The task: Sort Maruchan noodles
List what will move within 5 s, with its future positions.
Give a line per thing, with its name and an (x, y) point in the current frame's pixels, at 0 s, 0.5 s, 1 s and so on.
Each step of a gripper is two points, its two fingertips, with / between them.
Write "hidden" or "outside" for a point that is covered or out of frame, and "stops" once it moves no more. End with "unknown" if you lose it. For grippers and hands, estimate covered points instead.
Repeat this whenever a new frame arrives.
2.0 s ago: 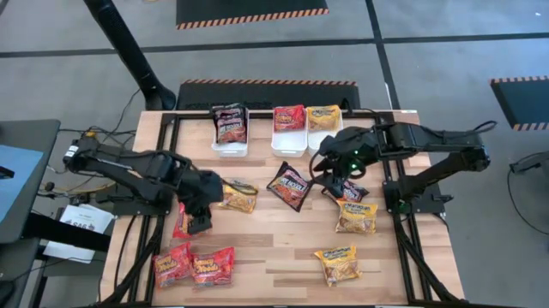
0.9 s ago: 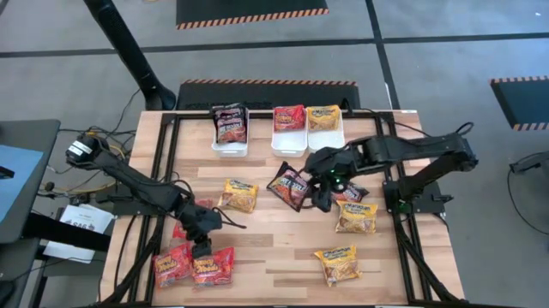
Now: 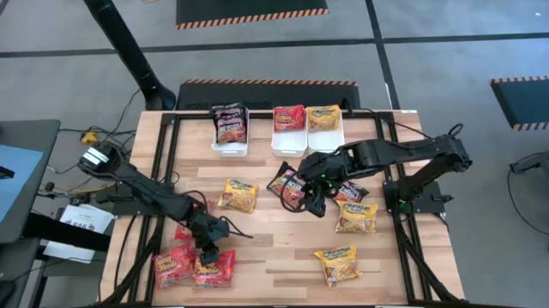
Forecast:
red noodle packet: (214, 269) (217, 271) (221, 273) (238, 255) (245, 240) (247, 235) stops
red noodle packet: (194, 220) (197, 225) stops
robot's left gripper: (214, 254)/(216, 262) (221, 261)/(221, 262) (226, 261)/(226, 261) (241, 243)/(241, 243) (248, 229)/(248, 229) (250, 223)/(250, 223) stops
robot's right gripper: (299, 203)/(302, 191) (299, 203)/(302, 191) (299, 202)/(302, 190) (303, 215)/(306, 204) (321, 238)/(325, 225) (309, 241)/(313, 229) (287, 231)/(290, 221) (272, 222)/(276, 213) (267, 226)/(272, 220) (263, 221)/(269, 215) (259, 227)/(264, 221)

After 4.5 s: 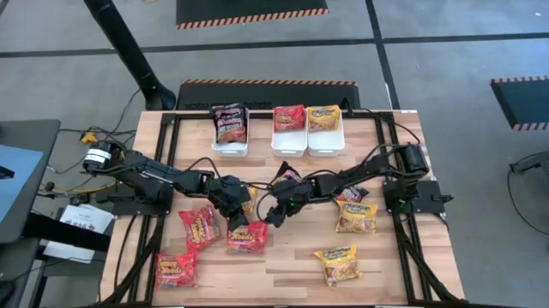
red noodle packet: (247, 236) (248, 237) (249, 237) (252, 236) (260, 227) (274, 206) (289, 169) (294, 135) (292, 124) (288, 124) (287, 123)
robot's left gripper: (249, 224)/(249, 224) (251, 223)/(251, 223) (254, 220)/(254, 220) (255, 219)/(255, 219) (259, 216)/(259, 216) (269, 200)/(269, 200) (274, 176)/(274, 176) (273, 159)/(273, 159) (271, 149)/(271, 149) stops
robot's right gripper: (263, 221)/(269, 215) (259, 227)/(264, 221) (258, 231)/(263, 226) (264, 232)/(264, 232) (267, 231)/(267, 231) (280, 205)/(280, 205) (292, 169)/(292, 169) (302, 128)/(302, 128) (297, 122)/(297, 121) (289, 122)/(289, 122) (293, 120)/(294, 117)

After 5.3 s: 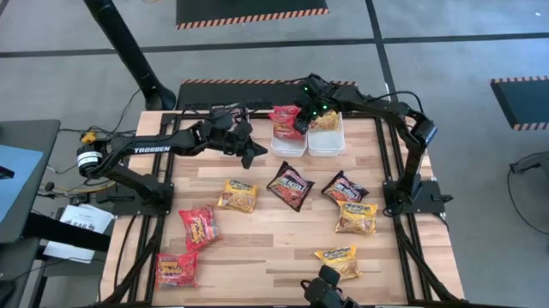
robot's left gripper: (268, 150)/(268, 150) (267, 148)/(267, 148) (267, 148)/(267, 148) (267, 148)/(267, 148) (266, 148)/(266, 148) (264, 146)/(264, 146) (257, 143)/(257, 143) (250, 151)/(250, 151) stops
robot's right gripper: (293, 121)/(297, 115) (295, 127)/(300, 121) (292, 142)/(297, 136) (296, 138)/(301, 133) (291, 125)/(296, 119) (297, 127)/(301, 121) (310, 151)/(313, 145) (324, 179)/(327, 170) (365, 195)/(373, 189) (363, 207)/(371, 199) (357, 210)/(362, 200)

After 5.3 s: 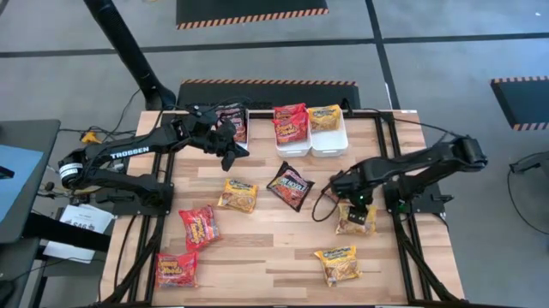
yellow noodle packet: (356, 219) (352, 219) (349, 218) (342, 199) (331, 155) (326, 122) (329, 119) (328, 124) (327, 128) stops
robot's left gripper: (249, 153)/(249, 153) (249, 153)/(249, 153) (249, 153)/(249, 153) (249, 153)/(249, 153) (249, 150)/(249, 150) (249, 151)/(249, 151) (250, 152)/(250, 152) (250, 153)/(250, 153) (248, 155)/(248, 155) (248, 163)/(248, 163) (247, 183)/(247, 184)
robot's right gripper: (357, 217)/(360, 206) (358, 218)/(360, 212) (353, 214)/(354, 214) (348, 202)/(348, 202) (338, 157)/(338, 157) (337, 113)/(337, 113) (332, 114)/(332, 114) (329, 121)/(329, 119) (325, 123)/(328, 116) (318, 151)/(320, 145) (314, 167)/(315, 160)

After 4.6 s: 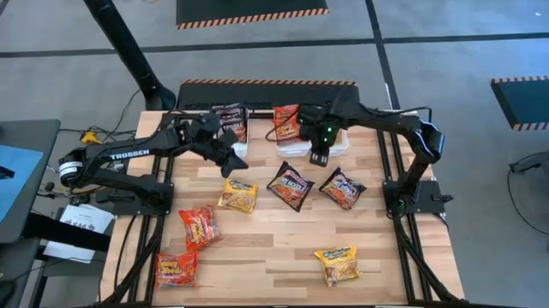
red noodle packet: (199, 228) (199, 228) (199, 228) (199, 228) (199, 228) (199, 228) (199, 228) (199, 228) (201, 227) (205, 226) (211, 230)
robot's left gripper: (249, 167)/(249, 167) (246, 186)/(246, 188) (225, 208)/(229, 210) (198, 223)/(205, 225) (187, 221)/(194, 223) (185, 228)/(193, 230) (179, 225)/(188, 225) (186, 225)/(195, 225) (192, 231)/(200, 231) (195, 229)/(201, 229) (205, 229)/(205, 229)
robot's right gripper: (316, 155)/(318, 149) (314, 168)/(315, 161) (316, 170)/(317, 163) (316, 170)/(317, 163) (314, 173)/(315, 167) (313, 182)/(314, 175) (314, 195)/(315, 188) stops

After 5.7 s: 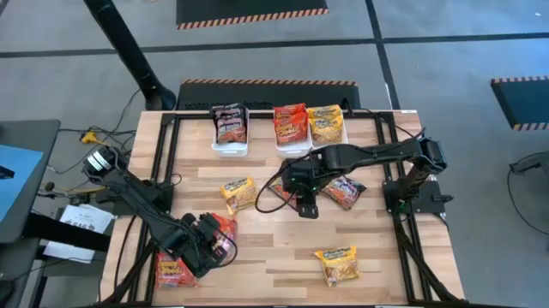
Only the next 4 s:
red noodle packet: (218, 235) (220, 237) (231, 227) (238, 227) (241, 225) (242, 223) (245, 220) (249, 221) (251, 222)
robot's left gripper: (216, 238)/(216, 238) (217, 239)/(217, 239) (222, 230)/(222, 230) (229, 226)/(229, 226) (233, 225)/(233, 225) (235, 223)/(235, 223) (238, 218)/(238, 218) (241, 216)/(241, 216) (241, 212)/(241, 212)
robot's right gripper: (297, 207)/(297, 196) (282, 210)/(278, 198) (272, 218)/(267, 208) (260, 221)/(255, 211) (253, 216)/(250, 206) (246, 209)/(243, 199) (247, 207)/(243, 196) (255, 211)/(252, 201) (257, 216)/(254, 206)

